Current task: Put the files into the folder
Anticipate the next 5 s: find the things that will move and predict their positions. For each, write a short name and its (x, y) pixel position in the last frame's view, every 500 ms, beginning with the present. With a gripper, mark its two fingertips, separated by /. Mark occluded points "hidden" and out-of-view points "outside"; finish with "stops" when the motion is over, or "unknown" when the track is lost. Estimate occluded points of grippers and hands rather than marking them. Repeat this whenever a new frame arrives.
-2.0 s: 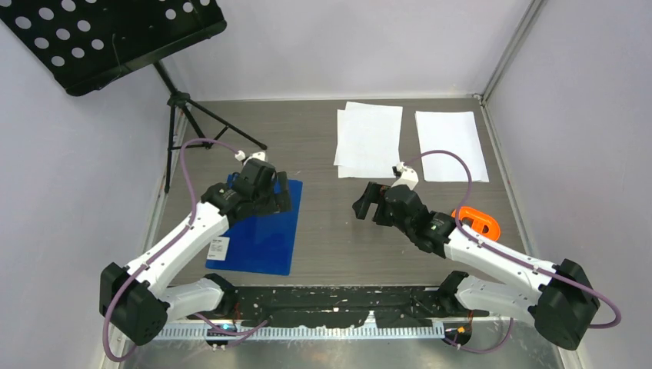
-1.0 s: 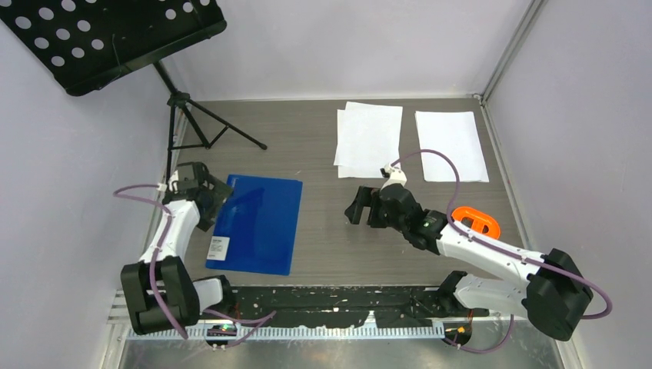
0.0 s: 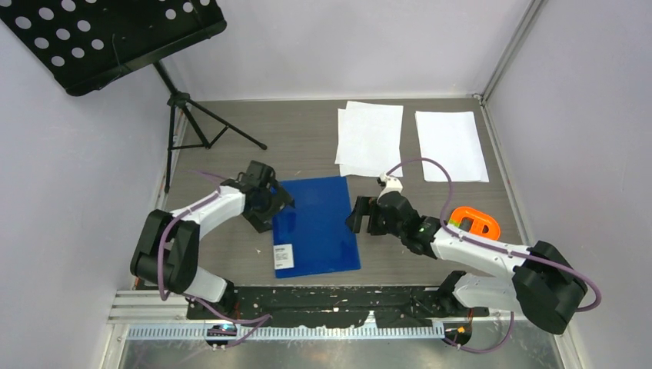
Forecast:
blue folder: (315, 226) (319, 225) (320, 224) (320, 224) (320, 220) (320, 220) (320, 220) (320, 219) (320, 218) stops
robot's left gripper: (273, 226)/(292, 206) (287, 217)/(311, 202) (269, 251)/(295, 235) (281, 277)/(299, 255) (295, 266)/(304, 248) (295, 266)/(303, 249) (295, 266)/(302, 249) (295, 265)/(302, 248) (295, 262)/(301, 246) (296, 255)/(296, 254) (295, 254)/(295, 254)
robot's right gripper: (347, 221)/(371, 221) (349, 230)/(371, 231) (340, 244)/(362, 245) (344, 248)/(367, 248) (345, 250)/(368, 248) (343, 249)/(366, 248) (342, 249)/(364, 247) stops

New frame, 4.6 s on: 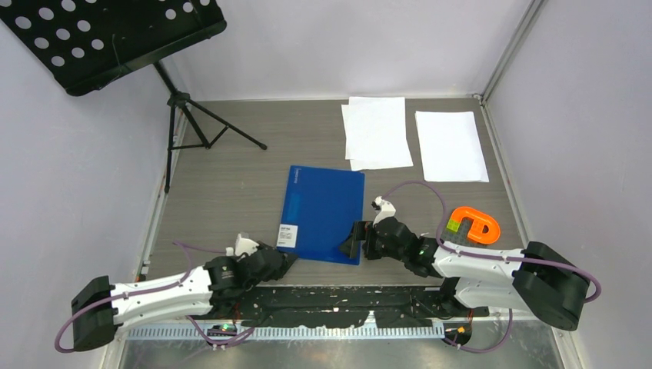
blue folder: (322, 214) (321, 213) (321, 213) (321, 213) (321, 212) (321, 211) (320, 210) (318, 208) (313, 204) stops
robot's left gripper: (296, 254)/(296, 254) (296, 254)/(296, 254) (296, 252)/(296, 252) (293, 260)/(296, 249) (295, 254)/(297, 246) (296, 250)/(297, 243) (293, 247)/(294, 242) (295, 241)/(295, 238) (295, 240)/(296, 237) (283, 228)/(283, 221) (278, 185)/(287, 176)
robot's right gripper: (339, 248)/(361, 246) (337, 243)/(358, 244) (336, 237)/(356, 240) (338, 239)/(357, 243) (338, 239)/(357, 243) (335, 238)/(354, 242) (333, 237)/(352, 241) (331, 236)/(349, 240) (325, 233)/(340, 238) (323, 230)/(337, 235) (331, 221)/(348, 227)

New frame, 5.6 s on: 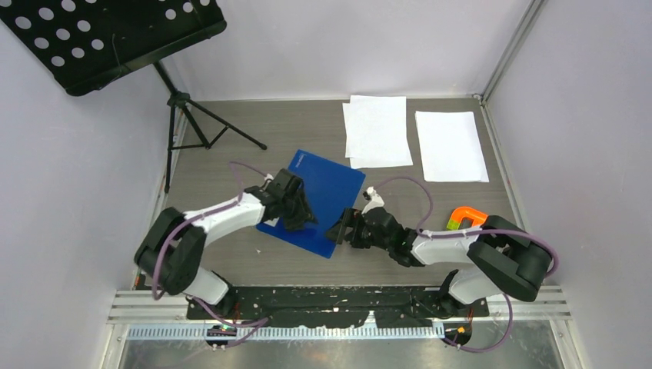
blue folder: (313, 204) (313, 204) (314, 201) (314, 201) (314, 201) (313, 202) (313, 203) (315, 208) (318, 217) (322, 211) (329, 200)
robot's left gripper: (305, 226)/(316, 220) (270, 244)/(281, 230) (273, 231)/(280, 216) (270, 232)/(278, 217) (270, 226)/(276, 212) (269, 223)/(275, 209) (272, 222)/(274, 212) (279, 217)/(279, 217) (277, 219)/(277, 219) (278, 221)/(278, 221) (279, 224)/(286, 215)
robot's right gripper: (325, 233)/(344, 236) (319, 168)/(340, 171) (299, 136)/(319, 135) (299, 141)/(318, 141) (299, 142)/(318, 143) (300, 145)/(318, 145) (297, 149)/(315, 150) (299, 155)/(318, 156) (347, 171)/(368, 180) (336, 206)/(353, 217) (354, 177)/(354, 177)

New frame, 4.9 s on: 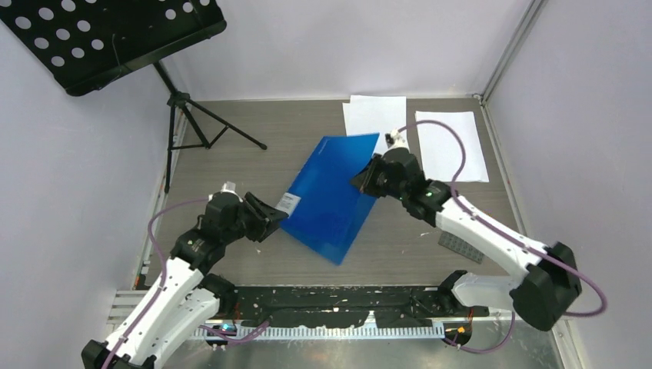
blue folder: (328, 200) (336, 206) (344, 212) (343, 223) (334, 212) (337, 215) (327, 237) (319, 251) (319, 248) (318, 244) (316, 239)
robot's left gripper: (280, 223)/(285, 214) (280, 236)/(285, 232) (300, 218)/(300, 218) (267, 222)/(267, 222) (268, 185)/(270, 183) (289, 220)/(290, 220) (292, 204)/(293, 204) (310, 217)/(311, 216) (305, 228)/(307, 227) (318, 213)/(320, 212) (313, 223)/(315, 222)
robot's right gripper: (351, 181)/(352, 181) (373, 176)/(374, 176) (320, 192)/(320, 192) (275, 219)/(276, 219) (265, 236)/(280, 233) (280, 237)/(299, 232) (353, 205)/(375, 205) (331, 235)/(351, 233) (335, 254)/(353, 244) (331, 247)/(343, 241) (337, 240)/(342, 237)

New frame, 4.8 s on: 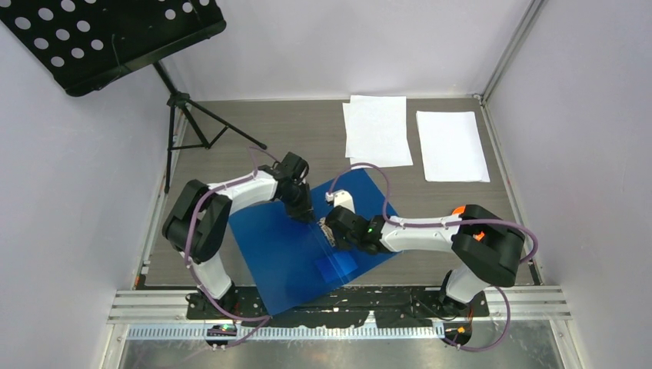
robot's right gripper: (337, 239)/(343, 237) (340, 239)/(345, 237) (333, 205)/(338, 203) (323, 232)/(326, 231) (338, 231)/(344, 229) (337, 216)/(343, 213) (327, 235)/(331, 233) (332, 233)/(345, 228) (332, 224)/(340, 221) (331, 235)/(334, 234) (335, 236)/(346, 232)

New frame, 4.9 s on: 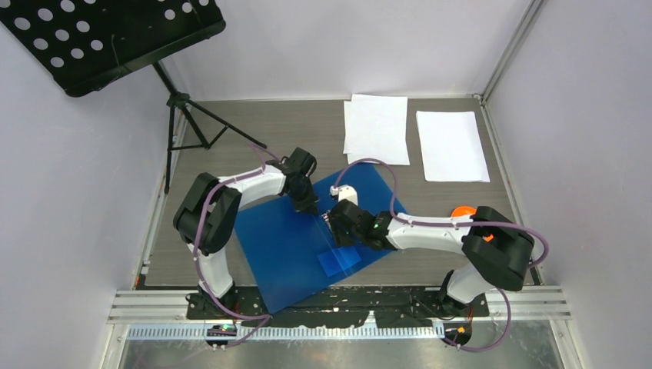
blue folder: (322, 235) (323, 235) (323, 234) (323, 234) (323, 234) (325, 231) (326, 228) (324, 225) (323, 222) (323, 224) (326, 228)
robot's left gripper: (316, 212)/(316, 211) (316, 212)/(316, 211) (316, 212)/(316, 211) (316, 211)/(316, 211) (319, 212)/(323, 210) (325, 210)/(327, 209) (327, 210)/(330, 209) (328, 211)/(331, 210) (329, 213)/(331, 213) (325, 211)/(326, 211) (325, 211)/(325, 211)
robot's right gripper: (334, 237)/(345, 233) (337, 235)/(344, 233) (335, 234)/(338, 233) (336, 234)/(338, 234) (336, 233)/(338, 233) (336, 233)/(338, 233) (335, 234)/(336, 234) (333, 234)/(334, 234) (331, 232)/(332, 232) (335, 232)/(335, 232) (340, 233)/(340, 233)

